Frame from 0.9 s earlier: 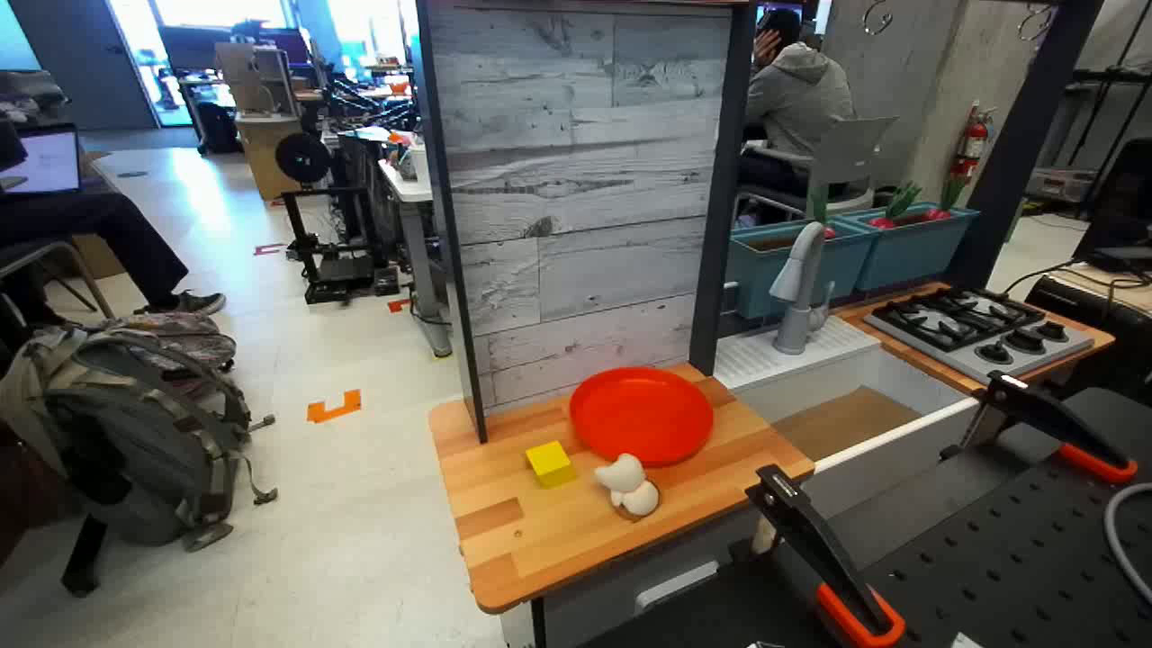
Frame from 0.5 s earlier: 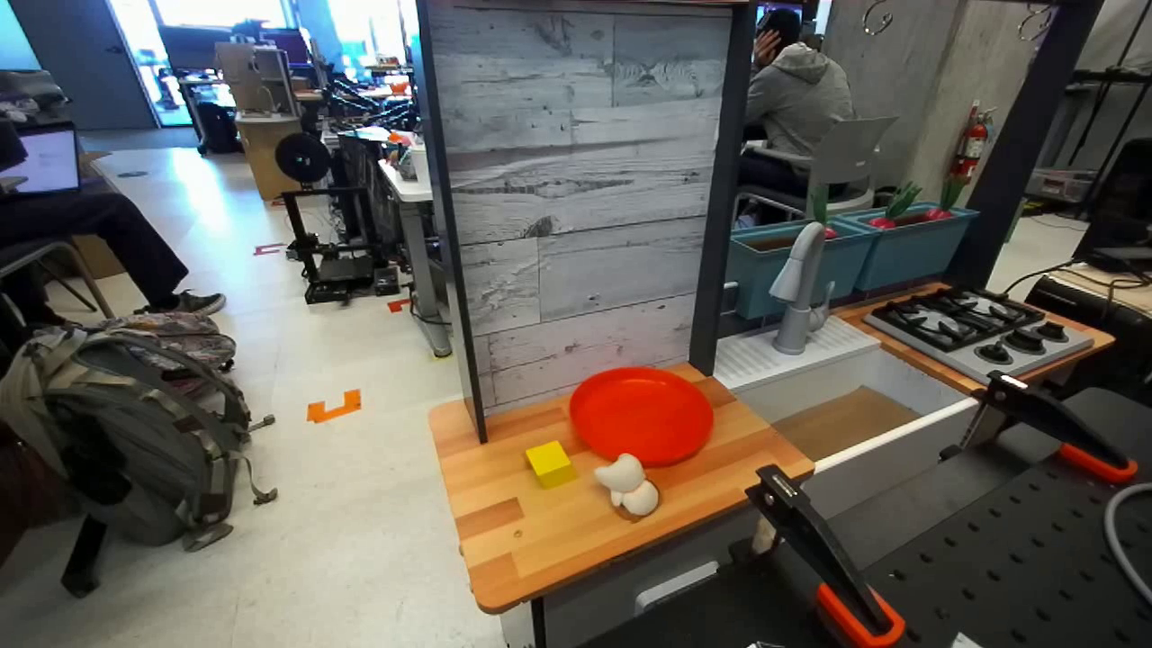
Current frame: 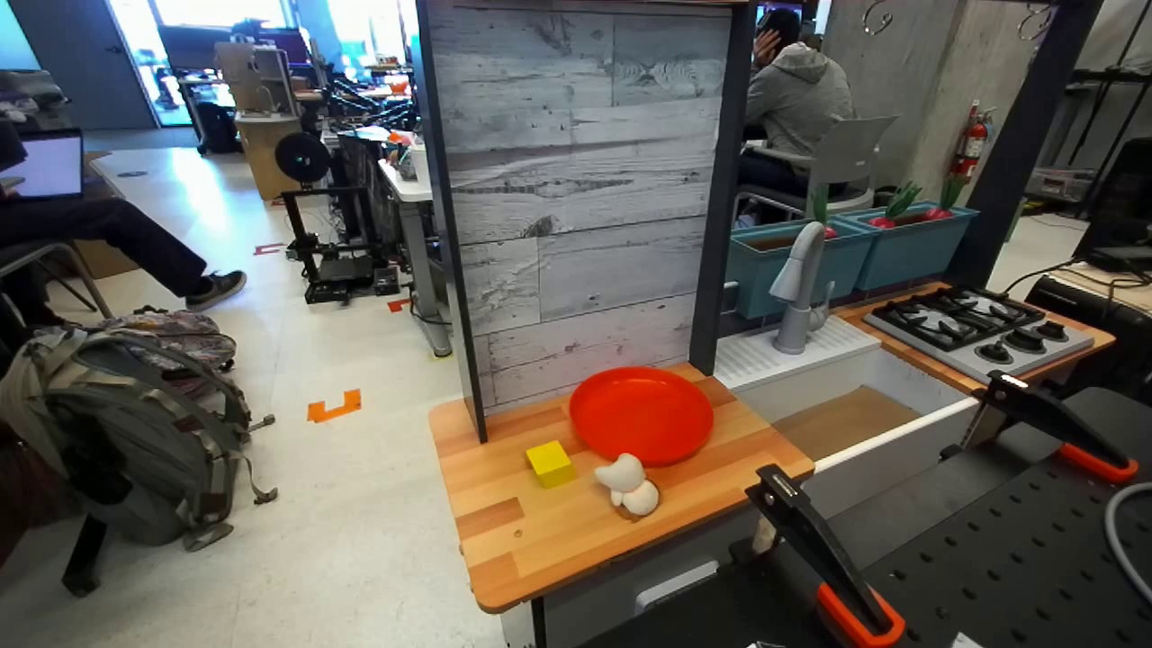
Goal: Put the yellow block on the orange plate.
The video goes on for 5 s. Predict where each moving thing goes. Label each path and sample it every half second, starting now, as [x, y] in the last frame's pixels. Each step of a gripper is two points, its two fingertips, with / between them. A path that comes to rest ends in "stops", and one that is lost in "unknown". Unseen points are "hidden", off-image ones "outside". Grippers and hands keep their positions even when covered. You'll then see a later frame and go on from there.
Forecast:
yellow block: [551, 464] [551, 464] [551, 464] [551, 464] [551, 464] [551, 464] [551, 464] [551, 464] [551, 464] [549, 464] [563, 440]
gripper: outside [853, 170]/[800, 194] [777, 325]/[724, 368] [778, 315]/[719, 353] [738, 345]/[662, 372] [671, 407]/[594, 437] [620, 431]/[547, 461] [594, 438]/[523, 469] [578, 446]/[524, 470] [564, 449]/[530, 464] [565, 433]/[531, 449]

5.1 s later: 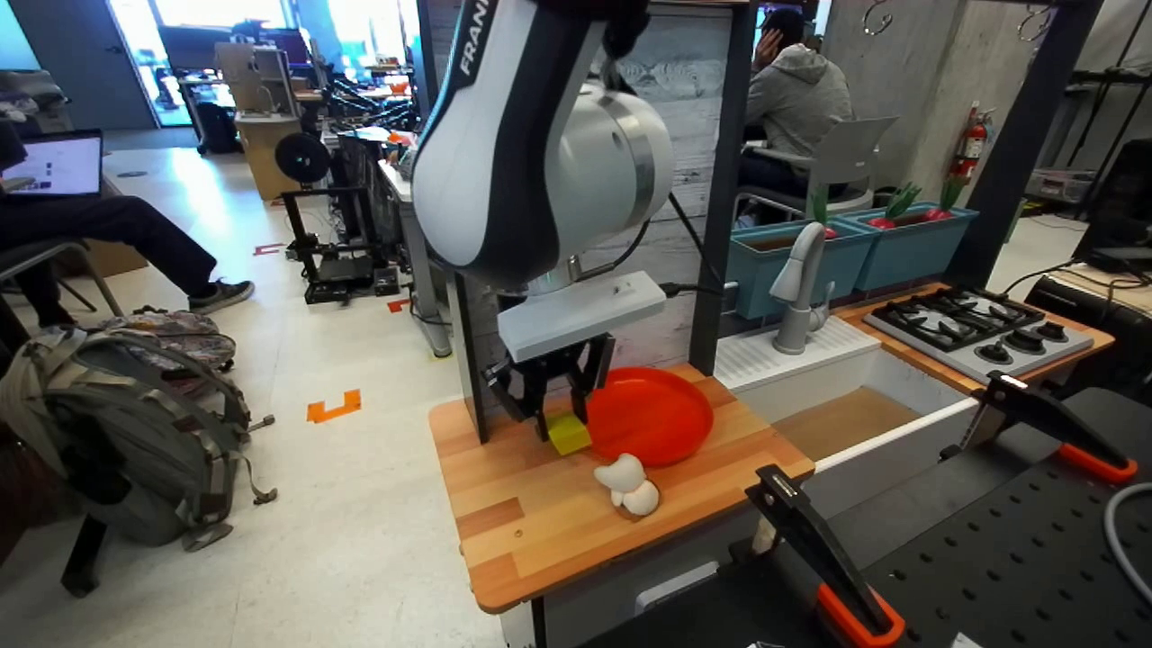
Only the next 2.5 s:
yellow block: [567, 432] [644, 399] [674, 406] [666, 412] [657, 412] [657, 412]
gripper: [579, 419]/[546, 434] [659, 381]/[628, 393] [691, 396]/[661, 408] [676, 400]/[647, 412] [679, 384]/[624, 406] [662, 378]/[598, 400]

